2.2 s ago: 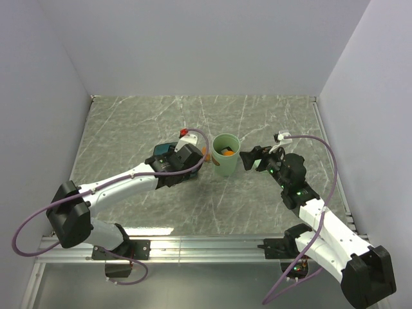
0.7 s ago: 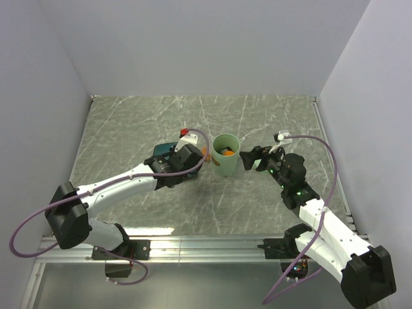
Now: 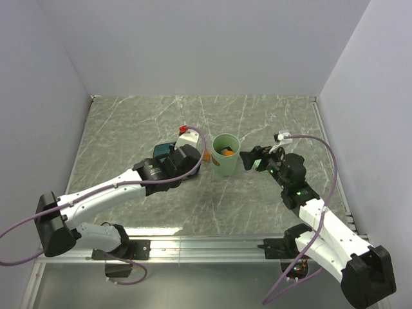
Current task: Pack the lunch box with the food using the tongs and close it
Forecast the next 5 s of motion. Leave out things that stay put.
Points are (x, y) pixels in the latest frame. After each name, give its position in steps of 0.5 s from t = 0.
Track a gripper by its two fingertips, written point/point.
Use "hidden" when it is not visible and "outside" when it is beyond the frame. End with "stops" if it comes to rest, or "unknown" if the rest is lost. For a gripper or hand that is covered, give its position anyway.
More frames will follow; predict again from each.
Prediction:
metal tongs: (180, 162) (196, 159) (198, 161) (193, 163) (182, 171) (192, 173) (194, 171) (193, 169) (188, 160) (187, 151) (203, 154)
orange fried food piece: (205, 154) (205, 154) hidden hidden (205, 154) (206, 155) (207, 155) hidden hidden (203, 127) (222, 131)
robot's left gripper: (181, 160)/(185, 161) (194, 160)/(199, 162) (197, 161)/(206, 166) (185, 159)/(195, 163) (184, 164)/(194, 168) (189, 169)/(200, 174) (190, 169)/(200, 173) (191, 169)/(197, 172) (186, 159)/(192, 161) (181, 145)/(188, 147) (199, 158)/(205, 162)

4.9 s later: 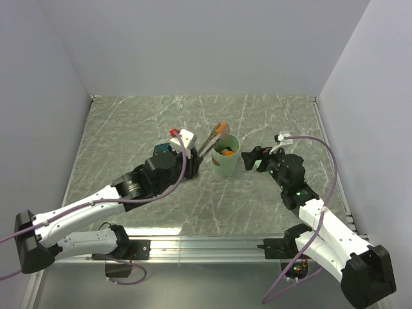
metal tongs: (202, 151) (207, 160) (203, 158) (169, 139) (146, 144) (137, 151) stops
orange fried food piece: (221, 128) (224, 139) (229, 153) stops
robot's left gripper: (196, 154)/(202, 157) (200, 160)/(207, 164) (200, 158)/(208, 163) (172, 139)/(181, 141) (145, 139)/(153, 139) (135, 144)/(142, 143) (132, 150)/(140, 150) (130, 153)/(140, 153) (123, 149)/(139, 147) (115, 144)/(137, 136) (121, 137)/(142, 130)
robot's right gripper: (243, 152)/(260, 150) (243, 153)/(261, 150) (243, 153)/(261, 150) (243, 153)/(260, 150) (240, 154)/(258, 151) (237, 155)/(254, 151) (237, 154)/(254, 150) (237, 154)/(254, 150) (238, 154)/(255, 150) (239, 153)/(257, 150) (249, 148)/(269, 149)

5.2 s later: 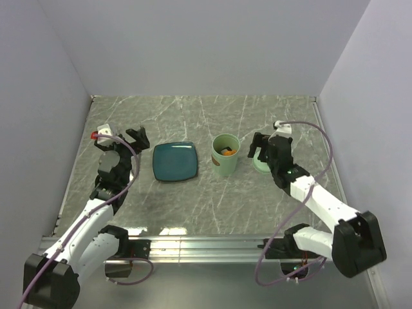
green lid with brown strap: (263, 163) (263, 163) (265, 162) (263, 160) (267, 159) (265, 146) (240, 141) (227, 141) (224, 141) stops
robot's right gripper: (252, 145)/(272, 148) (261, 154)/(278, 159) (261, 155)/(272, 158) (264, 156)/(265, 157) (267, 155)/(267, 155) (270, 142)/(270, 142) (241, 139)/(242, 139) (227, 138)/(228, 138) (225, 139)/(226, 138) (223, 136)/(223, 136) (222, 135)/(222, 135)

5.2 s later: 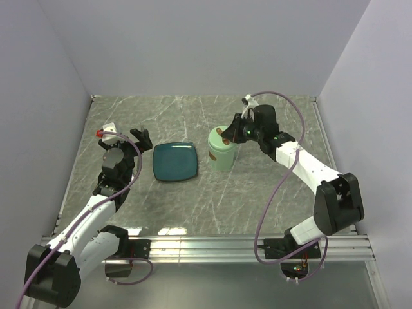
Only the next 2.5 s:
robot's left gripper: (125, 136)/(146, 130) (125, 137)/(146, 130) (125, 137)/(146, 130) (122, 136)/(143, 129) (116, 137)/(137, 130) (116, 137)/(138, 130)
robot's right gripper: (222, 135)/(223, 135) (222, 138)/(228, 138) (228, 135)/(238, 132) (257, 137)/(275, 139) (268, 131)/(288, 135) (268, 132)/(287, 135)

